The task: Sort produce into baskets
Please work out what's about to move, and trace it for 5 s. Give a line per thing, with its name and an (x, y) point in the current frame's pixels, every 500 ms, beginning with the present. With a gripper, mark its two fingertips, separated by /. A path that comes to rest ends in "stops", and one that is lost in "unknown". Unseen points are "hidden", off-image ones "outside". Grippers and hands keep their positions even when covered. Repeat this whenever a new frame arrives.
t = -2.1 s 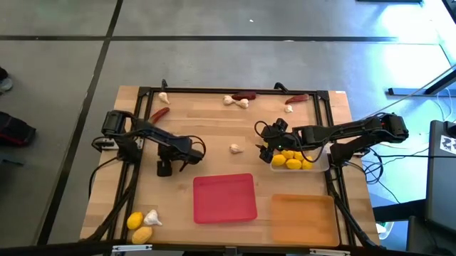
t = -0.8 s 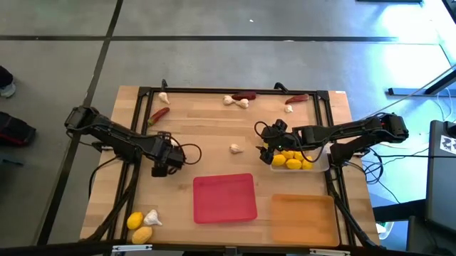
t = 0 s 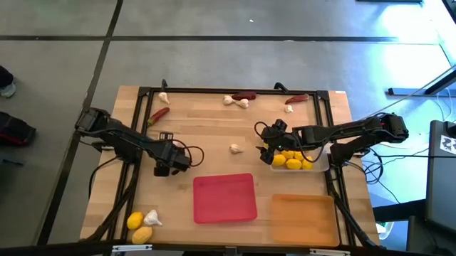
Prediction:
yellow lemon: hidden hidden hidden hidden (199, 159) (217, 153) (223, 151) (225, 149) (230, 146) (254, 140) (282, 143)
robot's left gripper: (166, 148)/(165, 158) (172, 153)/(171, 163) (175, 154)/(174, 164) (182, 158)/(181, 168) (193, 156)/(193, 166) (220, 147)/(221, 158) (224, 146)/(226, 157) (225, 146)/(226, 157) (223, 144)/(224, 158) (213, 145)/(215, 159) (213, 143)/(215, 156)
robot's right gripper: (257, 147)/(263, 134) (257, 147)/(263, 134) (257, 147)/(263, 134) (257, 148)/(263, 135) (257, 147)/(263, 134) (238, 152)/(239, 137) (226, 156)/(226, 141) (225, 152)/(225, 145) (226, 150)/(226, 144) (256, 143)/(258, 137) (279, 147)/(283, 142)

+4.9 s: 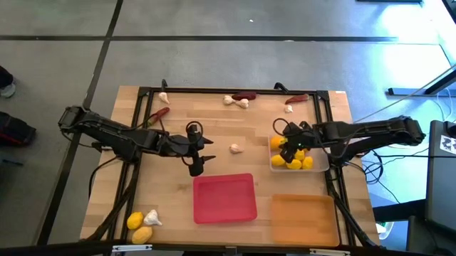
yellow lemon: (283, 142) (280, 150) (279, 152) stops
robot's left gripper: (213, 143)/(215, 156) (213, 143)/(215, 156) (213, 143)/(215, 156) (197, 136)/(202, 147) (199, 134)/(204, 146) (202, 139)/(205, 151) (202, 138)/(206, 150) (205, 139)/(208, 151) (205, 142)/(207, 155) stops
robot's right gripper: (281, 146)/(285, 141) (278, 153)/(281, 148) (277, 157)/(283, 148) (270, 146)/(277, 136) (254, 148)/(258, 136) (247, 154)/(251, 142) (245, 156)/(248, 145) (243, 159)/(246, 147) (239, 156)/(242, 145) (239, 152)/(239, 149) (242, 153)/(242, 152)

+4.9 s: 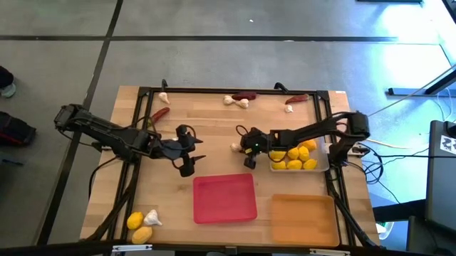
garlic bulb: (237, 147) (248, 158) (269, 186) (287, 204) (299, 210) (306, 213) hidden hidden (321, 211) stops
robot's left gripper: (203, 143)/(205, 156) (202, 142)/(204, 155) (202, 142)/(205, 155) (202, 142)/(205, 155) (202, 142)/(205, 155) (202, 142)/(205, 155) (202, 142)/(205, 155) (202, 142)/(205, 155) (202, 141)/(205, 154) (198, 137)/(202, 149) (180, 146)/(187, 155)
robot's right gripper: (240, 151)/(240, 151) (252, 161)/(252, 161) (275, 192)/(275, 191) (293, 213)/(293, 212) (308, 218)/(308, 218) (313, 219)/(314, 218) (318, 213)/(319, 212) (321, 213)/(326, 210) (306, 209)/(313, 202) (274, 160)/(280, 151) (252, 149)/(256, 138)

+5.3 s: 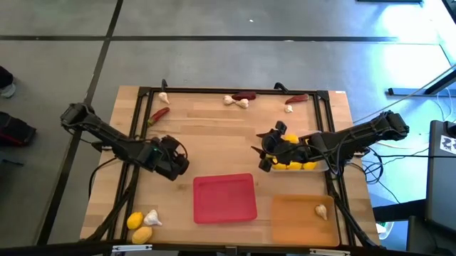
garlic bulb: hidden (176, 142) (177, 141) (180, 141) (196, 141) (211, 142) (217, 142) (217, 143) (218, 143) (218, 143) (232, 147)
robot's left gripper: (175, 147)/(184, 154) (171, 151)/(182, 155) (172, 145)/(182, 149) (178, 147)/(180, 148) (204, 147)/(205, 148) (217, 146)/(217, 148) (218, 146)/(218, 148) (219, 147)/(219, 149) (219, 147)/(219, 149) (219, 147)/(219, 150) (211, 145)/(212, 153)
robot's right gripper: (252, 146)/(257, 136) (252, 142)/(257, 132) (254, 135)/(258, 125) (256, 140)/(260, 131) (248, 146)/(251, 136) (231, 152)/(234, 136) (220, 152)/(223, 135) (218, 148)/(220, 131) (211, 150)/(213, 135) (212, 147)/(212, 140) (223, 150)/(223, 143)

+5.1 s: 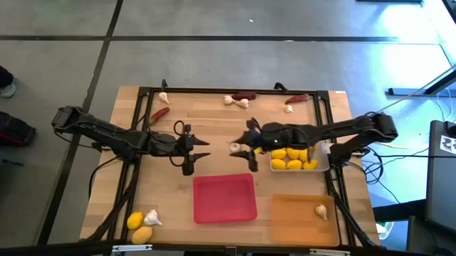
garlic bulb: (235, 148) hidden hidden hidden hidden (310, 207) stops
robot's right gripper: (230, 155)/(230, 147) (268, 189)/(269, 181) (298, 210)/(301, 203) (304, 209)/(307, 202) (309, 216)/(313, 205) (288, 198)/(292, 186) (283, 154)/(289, 144) (282, 123)/(291, 115) (286, 109)/(296, 104) stops

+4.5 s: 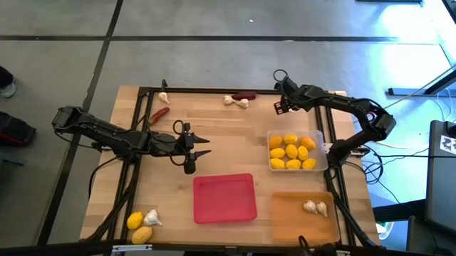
robot's right gripper: (286, 106)/(296, 103) (285, 108)/(295, 106) (282, 112)/(292, 109) (284, 111)/(289, 110) (278, 107)/(282, 105) (264, 125)/(267, 121) (267, 157)/(269, 153) (278, 185)/(280, 180) (296, 207)/(298, 202) (298, 208)/(300, 203) (300, 211)/(304, 204)

